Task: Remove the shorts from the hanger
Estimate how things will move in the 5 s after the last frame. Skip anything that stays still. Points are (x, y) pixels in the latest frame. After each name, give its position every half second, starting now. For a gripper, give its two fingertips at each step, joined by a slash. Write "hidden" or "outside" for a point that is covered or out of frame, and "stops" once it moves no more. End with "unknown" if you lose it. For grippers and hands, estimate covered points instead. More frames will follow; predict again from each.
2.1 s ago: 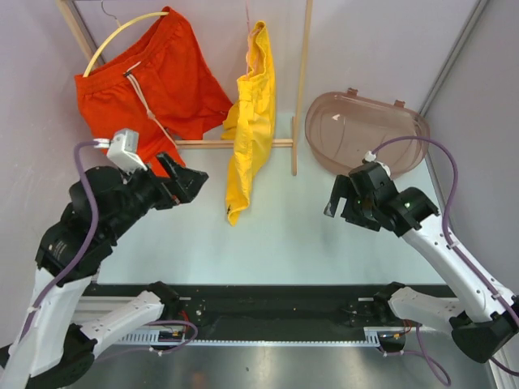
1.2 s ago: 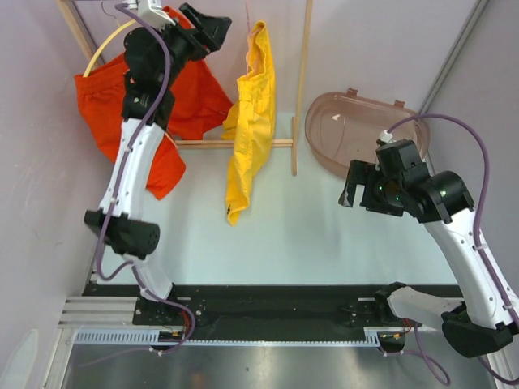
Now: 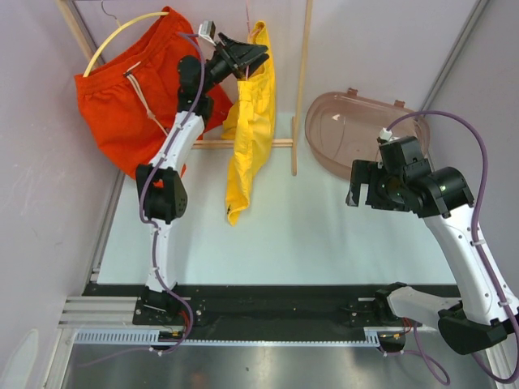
yellow shorts: (251, 122) (250, 121) (249, 119) (248, 112) (246, 99) (235, 136) (225, 194) (230, 214) (232, 218) stops
pink wire hanger: (250, 43) (249, 43) (247, 43) (243, 38) (231, 35) (227, 67) (230, 134) (253, 158) (259, 164) stops
robot's left gripper: (266, 54)/(265, 47) (263, 55)/(263, 50) (259, 49)/(259, 49) (256, 43)/(256, 43) (245, 34)/(245, 34) (235, 73)/(235, 73) (237, 142)/(237, 142) (264, 174)/(264, 174) (268, 179)/(268, 179) stops
robot's right gripper: (349, 199)/(382, 203) (350, 201)/(383, 204) (349, 201)/(382, 204) (345, 202)/(378, 204) (340, 207)/(371, 209) (326, 199)/(354, 200) (303, 168)/(329, 170) (296, 136)/(319, 137) (292, 146)/(312, 146) (296, 141)/(309, 141) (297, 140)/(300, 141)

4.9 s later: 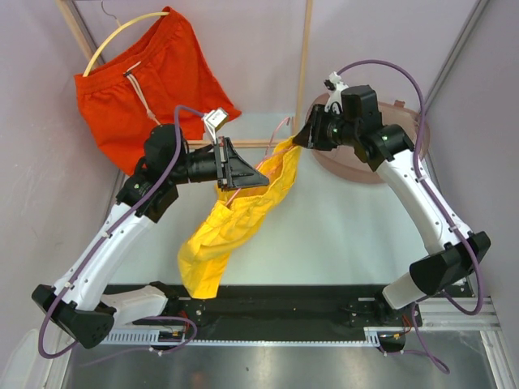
yellow shorts: (234, 217) (241, 214) (238, 224) (253, 225) (293, 219) (293, 232) (282, 241) (279, 239) (277, 239) (272, 239) (245, 241)
pink wire hanger: (260, 165) (268, 161) (271, 130) (275, 86) (246, 107) (203, 153) (187, 175) (189, 186) (188, 196) (185, 207) (182, 214)
robot's left gripper: (269, 181)/(269, 181) (270, 180)/(270, 180) (282, 155)/(282, 155) (292, 80)/(292, 80) (274, 99)/(274, 99) (215, 149)/(215, 149) (198, 171)/(198, 171) (208, 178)/(208, 178) (210, 181)/(210, 181) (206, 192)/(206, 192) (202, 202)/(202, 202)
robot's right gripper: (295, 140)/(301, 141) (317, 143)/(317, 143) (290, 168)/(290, 168) (312, 164)/(312, 164) (377, 150)/(377, 150) (293, 168)/(293, 168) (229, 230)/(234, 230) (256, 243)/(279, 231) (295, 207)/(321, 199) (270, 234)/(291, 226) (252, 238)/(253, 238)

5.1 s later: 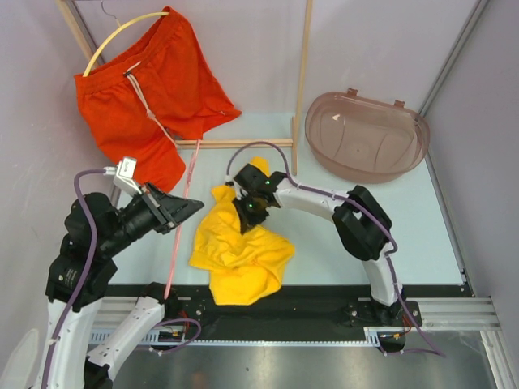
yellow shorts: (241, 241) (268, 190) (340, 104) (357, 86) (354, 128) (352, 141) stops
pink wire hanger: (182, 216) (194, 179) (188, 157) (187, 154) (190, 156) (196, 167) (199, 182) (209, 158) (224, 92) (229, 66) (231, 54)
robot's left gripper: (203, 201)/(203, 201) (215, 171)/(215, 171) (209, 156)/(209, 156) (204, 153)/(204, 153) (209, 154)/(209, 154) (220, 161)/(220, 161) (218, 174)/(218, 174) (229, 155)/(229, 155) (241, 79)/(241, 79) (248, 61)/(248, 61) (248, 48)/(248, 48)
robot's right gripper: (245, 231)/(247, 230) (273, 167)/(276, 165) (344, 88)/(349, 88) (362, 67)/(367, 67) (352, 119)/(355, 120) (345, 136)/(359, 151) (336, 138)/(364, 150) (302, 220)/(333, 215) (318, 211)/(349, 212) (332, 195)/(361, 200) (337, 187)/(366, 192)

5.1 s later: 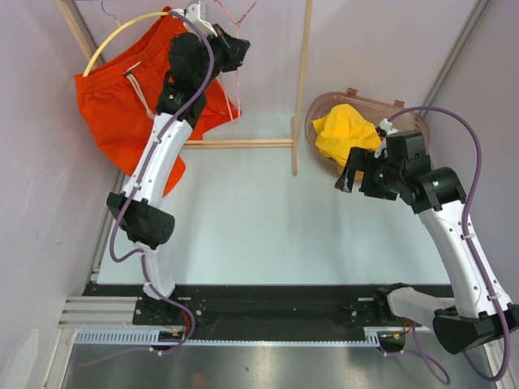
pink wire hanger: (232, 52) (232, 52) (235, 53) (246, 55) (251, 56) stops
orange shorts: (152, 100) (152, 100) (152, 100) (152, 100) (152, 100) (152, 100) (152, 100) (152, 100) (152, 100) (152, 100) (161, 94)
robot's left gripper: (248, 43)/(248, 43) (248, 44)/(248, 44) (248, 45)/(248, 45) (241, 55)/(254, 50) (185, 73)/(214, 70) (128, 142)/(163, 134) (101, 102)/(138, 97) (83, 54)/(114, 52) (82, 58)/(108, 56) (82, 55)/(97, 54) (96, 62)/(97, 62)
robot's right gripper: (338, 184)/(367, 190) (339, 179)/(369, 185) (340, 173)/(369, 178) (339, 173)/(369, 179) (327, 186)/(355, 190) (300, 206)/(328, 204) (303, 206)/(331, 206) (308, 173)/(336, 176) (307, 164)/(335, 166) stops

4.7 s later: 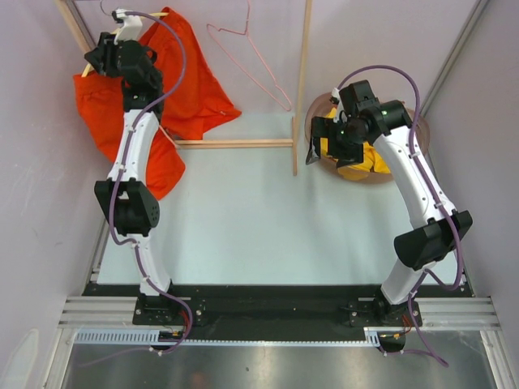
orange shorts: (152, 100) (169, 88) (170, 85) (170, 88) (166, 99) (163, 117) (193, 152) (231, 191) (231, 198) stops
yellow plastic hanger: (122, 38) (121, 34) (115, 33) (113, 43) (112, 70) (101, 108) (143, 139) (196, 170) (196, 177) (196, 180) (196, 182)
robot's left gripper: (86, 56)/(95, 55) (102, 63)/(102, 63) (103, 65)/(103, 65) (103, 72)/(103, 72) (101, 110)/(101, 110) (95, 154)/(95, 154) (140, 179)/(140, 179) (164, 186)/(164, 186) (162, 193)/(162, 193) stops
robot's right gripper: (308, 162)/(337, 165) (303, 166)/(331, 167) (304, 166)/(333, 167) (300, 171)/(329, 170) (299, 181)/(327, 181) (283, 208)/(309, 206) (277, 189)/(303, 187) (265, 149)/(296, 150) (249, 147)/(278, 146) (240, 145)/(268, 142) (243, 141)/(265, 140)

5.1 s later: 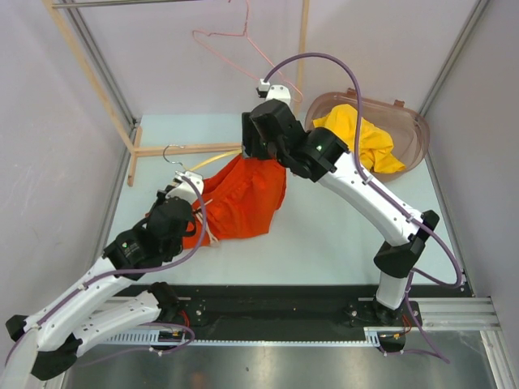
orange shorts: (232, 202) (236, 205) (242, 206) (250, 205) (241, 211) (239, 228) (295, 215) (334, 222) (319, 225) stops
yellow plastic hanger: (196, 182) (205, 186) (215, 184) (225, 154) (227, 132) (196, 101) (188, 103) (217, 101) (195, 108) (196, 118) (228, 113)
robot's left gripper: (163, 196)/(163, 196) (167, 199)/(167, 199) (174, 200)/(174, 200) (179, 187)/(179, 187) (202, 168)/(202, 168) (204, 142)/(204, 142) (192, 151)/(192, 151) (205, 147)/(205, 147) (170, 161)/(170, 161) (183, 166)/(183, 166) (198, 155)/(198, 155)
robot's right gripper: (244, 144)/(266, 142) (260, 151)/(260, 151) (297, 160)/(297, 160) (320, 169)/(320, 169) (264, 183)/(264, 183) (266, 208)/(266, 208) (389, 181)/(389, 181) (389, 179)/(389, 179) (269, 220)/(269, 220) (270, 238)/(293, 227) (315, 190)/(341, 200)

